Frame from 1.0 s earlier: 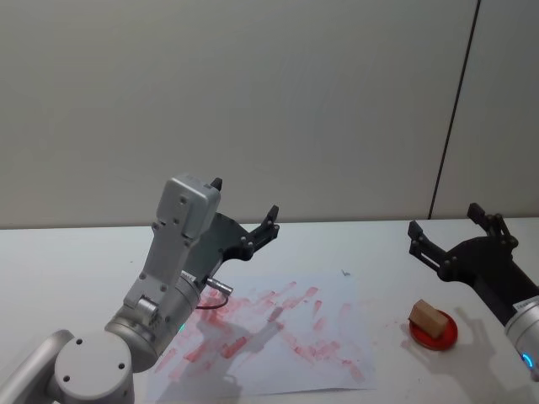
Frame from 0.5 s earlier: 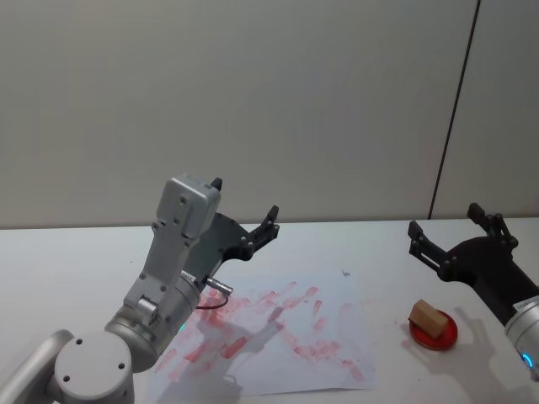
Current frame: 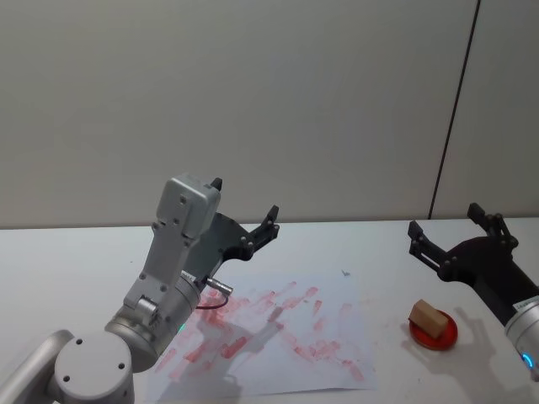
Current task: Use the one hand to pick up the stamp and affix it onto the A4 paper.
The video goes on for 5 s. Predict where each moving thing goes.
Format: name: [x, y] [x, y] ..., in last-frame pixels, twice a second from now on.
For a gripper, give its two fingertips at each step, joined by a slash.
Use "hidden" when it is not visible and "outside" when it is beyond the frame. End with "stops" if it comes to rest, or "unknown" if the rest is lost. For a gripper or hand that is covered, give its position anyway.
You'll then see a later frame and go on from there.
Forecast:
wooden stamp: [428, 319] [428, 319] [428, 319] [428, 319] [428, 319] [428, 319] [428, 319] [428, 319] [427, 317] [409, 299] [364, 279]
robot's right gripper: [415, 230]/[471, 212] [415, 230]/[471, 212] [430, 254]/[485, 236] [446, 297]/[500, 278] [438, 317]/[489, 297] [421, 327]/[469, 306] [408, 331]/[454, 310] [412, 327]/[439, 314] [420, 324]/[431, 319] [407, 305]/[418, 300] [351, 275]/[362, 270]

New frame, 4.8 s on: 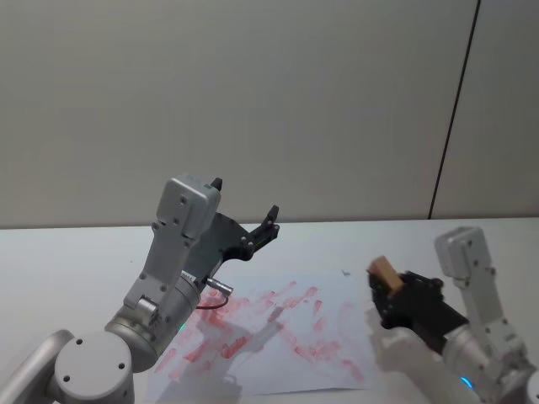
wooden stamp: [385, 278] [334, 280] [321, 309] [314, 327] [315, 314] [347, 283] [415, 275] [446, 288] [446, 300] [446, 312] [443, 315]
robot's right gripper: [377, 282]/[387, 276] [325, 285]/[335, 279] [309, 322]/[319, 316] [306, 337]/[316, 332] [305, 334]/[315, 329] [330, 278]/[341, 274] [416, 285]/[428, 281] [439, 294]/[451, 290] [437, 314]/[448, 311] [436, 319]/[448, 316] [427, 320]/[456, 312]

